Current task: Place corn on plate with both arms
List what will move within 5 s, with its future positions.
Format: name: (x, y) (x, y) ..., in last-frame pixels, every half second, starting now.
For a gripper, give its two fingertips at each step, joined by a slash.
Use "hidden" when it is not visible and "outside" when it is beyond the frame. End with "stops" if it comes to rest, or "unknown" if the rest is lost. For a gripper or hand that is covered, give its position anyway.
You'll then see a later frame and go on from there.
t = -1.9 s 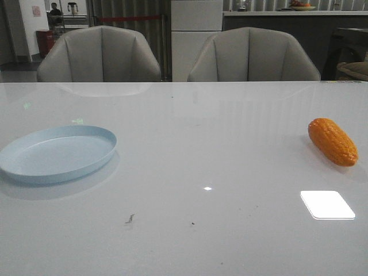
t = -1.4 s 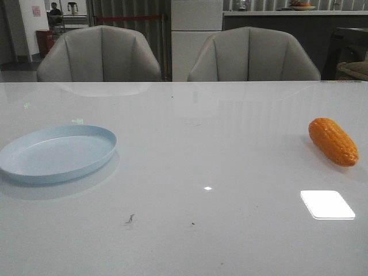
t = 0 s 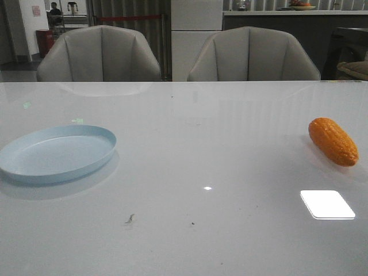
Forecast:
light blue plate: (57, 154) (57, 154) (57, 154) (57, 154) (57, 154) (56, 152) (54, 147) (97, 106) (166, 93) (184, 142) (182, 156)
robot's left gripper: outside outside outside outside/(10, 127) outside/(13, 159) outside/(6, 163) outside/(7, 142) (37, 85)/(43, 83) (116, 82)/(121, 80) (139, 126)/(145, 125) (127, 142)/(145, 141)

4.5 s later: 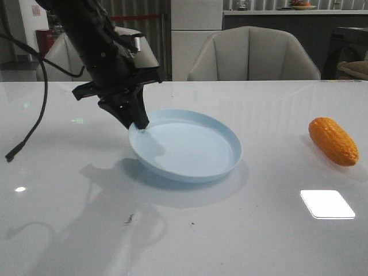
light blue plate: (185, 146) (182, 157) stops
orange corn cob: (333, 142) (333, 142) (333, 142) (333, 142) (333, 142) (333, 142) (334, 142) (334, 139) (315, 111) (239, 91) (200, 125)
robot's left gripper: (139, 129)/(144, 128) (126, 142)/(146, 141) (118, 118)/(141, 118) outside outside stops
robot's right gripper: outside outside outside outside (345, 71)/outside (330, 95)/(361, 94) (322, 146)/(352, 146) (323, 147)/(349, 147) (310, 115)/(334, 114) (224, 79)/(246, 79) (181, 146)/(204, 143)

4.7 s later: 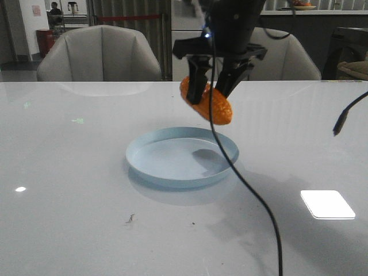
orange corn cob: (206, 100) (196, 143) (194, 151) stops
robot's right gripper: (194, 105)/(216, 104) (181, 153)/(206, 149) (161, 92)/(191, 91) outside outside stops

